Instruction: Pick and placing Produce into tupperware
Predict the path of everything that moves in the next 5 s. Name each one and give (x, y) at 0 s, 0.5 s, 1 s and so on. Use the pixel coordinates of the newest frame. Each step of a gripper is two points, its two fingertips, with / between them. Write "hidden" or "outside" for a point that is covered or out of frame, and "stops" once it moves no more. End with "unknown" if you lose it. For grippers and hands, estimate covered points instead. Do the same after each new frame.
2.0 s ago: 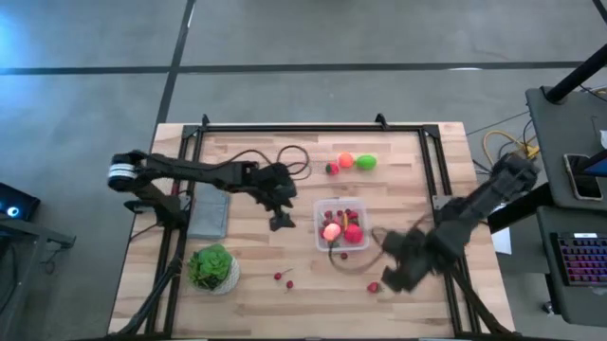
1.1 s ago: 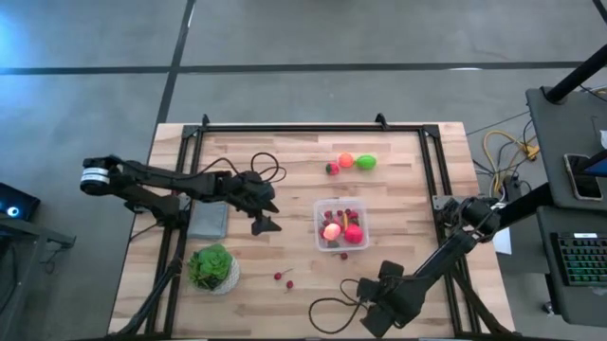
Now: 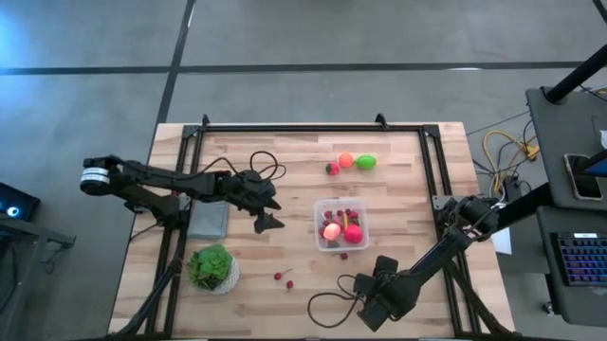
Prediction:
robot's left gripper: (281, 209)/(285, 225) (281, 209)/(284, 225) (281, 209)/(284, 225) (281, 209)/(284, 226) (279, 211)/(282, 227) (272, 219)/(270, 236) (258, 211)/(260, 228) (255, 244)/(252, 264) (273, 255)/(275, 274) (281, 265)/(278, 284) (281, 267)/(280, 283)
robot's right gripper: (370, 294)/(374, 280) (370, 294)/(373, 283) (365, 285)/(370, 277) (357, 225)/(365, 219) (349, 221)/(360, 211) (348, 217)/(359, 207) (350, 217)/(361, 207) (351, 226)/(364, 220) (364, 236)/(375, 226) (374, 232)/(384, 222) (373, 230)/(383, 219)

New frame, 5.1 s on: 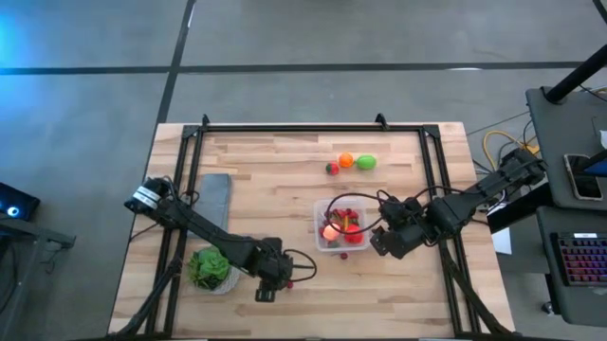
robot's left gripper: (281, 268)/(280, 281) (283, 267)/(283, 278) (280, 267)/(280, 278) (278, 266)/(277, 277) (278, 268)/(278, 275) (290, 261)/(290, 266) (323, 220)/(324, 225) (327, 214)/(332, 225) (304, 235)/(306, 251) (296, 268)/(295, 286) (293, 272)/(296, 289)
robot's right gripper: (373, 230)/(383, 219) (373, 229)/(383, 218) (373, 229)/(383, 218) (373, 229)/(383, 218) (373, 228)/(383, 217) (373, 228)/(383, 217) (379, 212)/(390, 204) (386, 211)/(397, 203) stops

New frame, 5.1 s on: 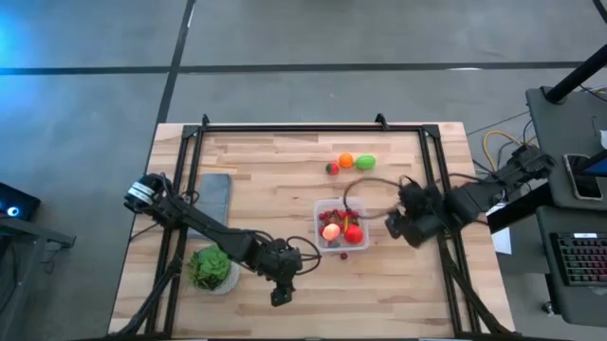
green lime: (366, 162) (366, 162) hidden hidden (363, 165) (362, 166) (366, 162) (359, 192) (352, 214) (351, 219) (350, 220)
robot's left gripper: (293, 272)/(296, 289) (286, 256)/(289, 273) (281, 251)/(284, 266) (277, 247)/(281, 261) (276, 246)/(280, 260) (276, 245)/(280, 260) (277, 244)/(280, 259) (282, 244)/(285, 259) (282, 254)/(286, 268) (286, 269)/(287, 284) (292, 277)/(292, 294)
robot's right gripper: (388, 212)/(399, 203) (374, 178)/(381, 165) (374, 173)/(375, 160) (368, 169)/(367, 155) (367, 171)/(367, 157) (367, 172)/(367, 160) (371, 172)/(372, 161) (361, 210)/(362, 197) (354, 217)/(358, 203) (353, 224)/(361, 205) (359, 225)/(369, 206)

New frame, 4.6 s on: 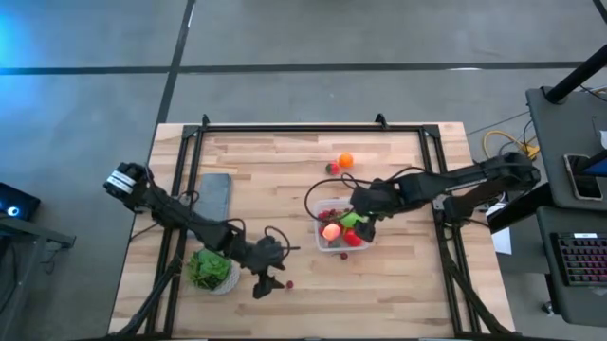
dark red cherry: (289, 284) (289, 284) hidden hidden hidden hidden hidden hidden hidden hidden (326, 216)
robot's left gripper: (285, 270)/(285, 286) (293, 278)/(294, 295) (294, 274)/(297, 291) (289, 275)/(291, 292) (286, 273)/(289, 290) (293, 281)/(294, 292) (292, 282)/(294, 293) (292, 284)/(292, 287) (303, 262)/(303, 265) (333, 222)/(333, 226) (332, 208)/(335, 225)
robot's right gripper: (354, 225)/(362, 206) (361, 226)/(371, 207) (367, 227)/(376, 207) (368, 223)/(378, 204) (368, 222)/(377, 203) (367, 222)/(378, 204) (367, 222)/(378, 204) (367, 222)/(378, 204) (369, 214)/(382, 197) (381, 200)/(396, 187) (377, 208)/(392, 193)

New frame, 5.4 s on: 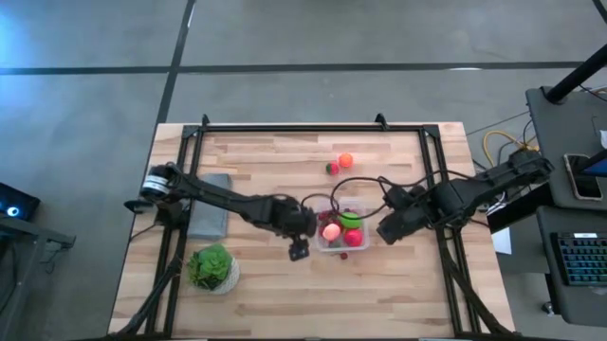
robot's left gripper: (303, 224)/(308, 241) (284, 207)/(290, 224) (253, 200)/(260, 216) (244, 198)/(250, 214) (244, 198)/(250, 214) (247, 198)/(253, 214) (250, 199)/(256, 214) (250, 199)/(256, 214) (252, 199)/(258, 215) (253, 200)/(259, 216) (266, 202)/(269, 219)
robot's right gripper: (380, 223)/(394, 208) (380, 260)/(399, 253) (349, 276)/(370, 272) (333, 262)/(354, 258) (334, 260)/(354, 255) (334, 259)/(352, 254) (338, 258)/(350, 254) (340, 256)/(348, 254) (339, 262)/(344, 260) (345, 228)/(352, 227) (337, 212)/(352, 209)

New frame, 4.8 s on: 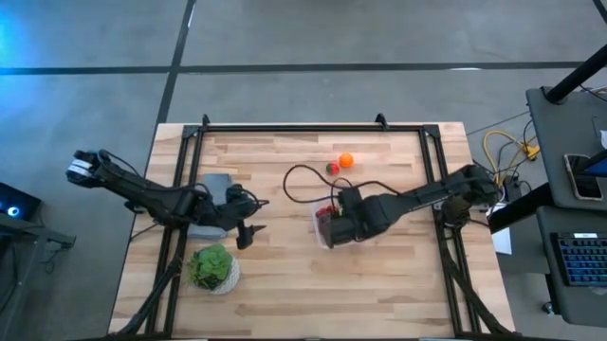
robot's left gripper: (262, 208)/(266, 225) (281, 190)/(284, 207) (321, 160)/(326, 174) (329, 158)/(332, 173) (324, 157)/(328, 171) (324, 155)/(329, 168) (325, 160)/(329, 173) (327, 153)/(333, 165) (339, 167)/(345, 177) (341, 156)/(349, 163) (312, 168)/(322, 173)
robot's right gripper: (337, 218)/(349, 215) (356, 202)/(375, 201) (374, 181)/(393, 176) (392, 160)/(409, 157) (392, 156)/(410, 154) (392, 155)/(409, 154) (392, 155)/(409, 154) (392, 156)/(409, 153) (392, 156)/(410, 153) (395, 164)/(412, 163) (391, 169)/(405, 169)

